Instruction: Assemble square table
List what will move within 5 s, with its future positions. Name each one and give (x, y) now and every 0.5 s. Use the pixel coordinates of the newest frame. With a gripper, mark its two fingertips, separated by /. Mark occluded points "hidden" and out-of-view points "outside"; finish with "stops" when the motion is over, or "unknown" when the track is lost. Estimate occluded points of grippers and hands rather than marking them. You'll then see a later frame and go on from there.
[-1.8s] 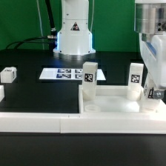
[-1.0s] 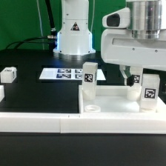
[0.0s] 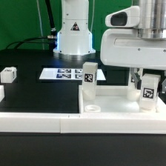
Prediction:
gripper: (142, 89)/(159, 91) (145, 88)/(156, 92) (151, 90)/(154, 95) (144, 90)/(157, 99) (135, 93)/(162, 99) (136, 86)/outside (144, 86)/(163, 86) (142, 85)/(154, 87) (143, 83)/(147, 87) (138, 84)/(150, 90) (130, 87)/(157, 92)

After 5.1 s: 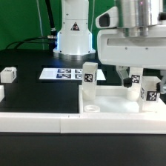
white table leg: (150, 94) (150, 94) (144, 94) (147, 94) (149, 94) (152, 94) (150, 95) (149, 95) (148, 95) (148, 95) (149, 95)
white square tabletop: (117, 101) (117, 101) (113, 100) (115, 100) (116, 101) stops
gripper: (131, 87)/(162, 91) (128, 93)/(161, 91) (134, 92)/(154, 92) (140, 92)/(154, 95) (146, 91)/(154, 96) (153, 92)/(154, 97) (141, 90)/(157, 96) (135, 91)/(163, 96) (134, 92)/(162, 94) (142, 92)/(155, 94) (145, 91)/(151, 95)

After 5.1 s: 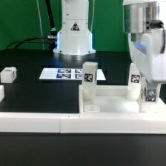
gripper: (147, 91)/(150, 96) (150, 91)/(148, 96) (149, 90)/(146, 97) (153, 78)/(153, 86) (151, 62)/(154, 66) (151, 62)/(154, 66) (128, 55)/(135, 57) (90, 46)/(109, 44) (80, 48)/(107, 45) (10, 53)/(36, 52) (7, 54)/(33, 53)

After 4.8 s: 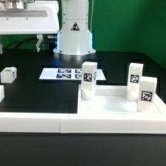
white table leg: (9, 75) (9, 75) (9, 75) (9, 75) (9, 75) (9, 75) (8, 75) (8, 75) (8, 70) (9, 64) (22, 50)
gripper: (7, 54)/(33, 53) (2, 57)/(27, 55) outside/(15, 63) outside/(19, 65) outside/(12, 68) outside/(13, 70) outside/(19, 72) (4, 72)/(14, 73) (5, 72)/(14, 73) (5, 62)/(15, 62) (20, 48)/(30, 49)

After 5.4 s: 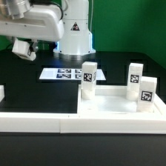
white table leg: (24, 50) (49, 51) (72, 56) (87, 57) (87, 64) (90, 76) (92, 84) (91, 89) (91, 91) stops
white table leg: (135, 82) (135, 82) (135, 82) (135, 82) (135, 82) (135, 82) (134, 82) (133, 81) (132, 81) stops
gripper: (24, 48)/(35, 50) (41, 42)/(53, 44) (49, 48)/(62, 49) (82, 57)/(95, 58) (83, 63)/(97, 64) (86, 76)/(100, 77) (87, 82)/(101, 83) (87, 88)/(100, 90) (87, 89)/(101, 91) (79, 87)/(109, 92) (77, 87)/(109, 91)

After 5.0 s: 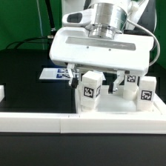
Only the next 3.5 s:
white table leg: (86, 81) (86, 81) (86, 81) (86, 81) (87, 81) (88, 81) (89, 81) (90, 81)
white table leg: (131, 81) (131, 81) (131, 81) (131, 81) (132, 81) (133, 81) (134, 81) (135, 82)
gripper: (77, 87)/(109, 91) (75, 75)/(108, 79) (71, 74)/(104, 78) (69, 77)/(102, 82) (70, 79)/(100, 84) (79, 79)/(91, 83) (79, 80)/(83, 84) (88, 79)/(87, 82)

